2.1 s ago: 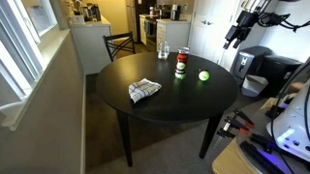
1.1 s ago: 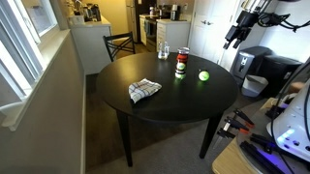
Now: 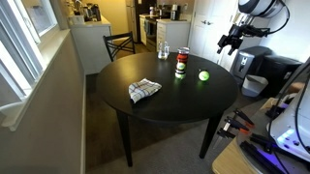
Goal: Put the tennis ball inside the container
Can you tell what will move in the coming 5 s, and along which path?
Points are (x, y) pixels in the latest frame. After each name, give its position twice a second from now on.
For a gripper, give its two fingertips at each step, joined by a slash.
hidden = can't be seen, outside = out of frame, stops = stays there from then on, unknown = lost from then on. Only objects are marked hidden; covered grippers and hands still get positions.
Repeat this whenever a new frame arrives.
green tennis ball: (204, 76) (204, 76) (204, 76) (204, 76) (204, 75) (206, 74) (207, 73) (207, 73) (208, 73) (207, 70) (207, 53)
gripper: (229, 55)/(219, 54) (219, 62)/(208, 62) (213, 65)/(202, 65) (212, 69)/(202, 71) (215, 73)/(205, 75) (215, 72)/(205, 75) (213, 70)/(203, 74) (213, 70)/(203, 73) (212, 72)/(204, 75) (211, 71)/(204, 74) (212, 52)/(204, 54)

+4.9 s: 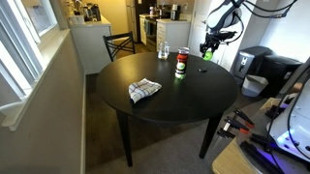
green tennis ball: (207, 56) (205, 39) (194, 33) (184, 32) (182, 38) (185, 45) (188, 45) (188, 45) (186, 45) (185, 46) (184, 46)
gripper: (211, 55)/(204, 57) (209, 40)/(201, 41) (198, 35)/(190, 34) (186, 33)/(179, 31) (185, 41)/(179, 38) (189, 47)/(182, 45) (192, 47)/(185, 45) (192, 46)/(185, 44) (189, 46)/(182, 44) (187, 48)/(180, 46) (187, 48)/(180, 46)

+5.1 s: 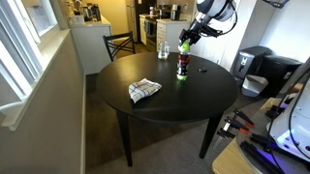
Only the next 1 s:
green tennis ball: (184, 46) (184, 48) (184, 55)

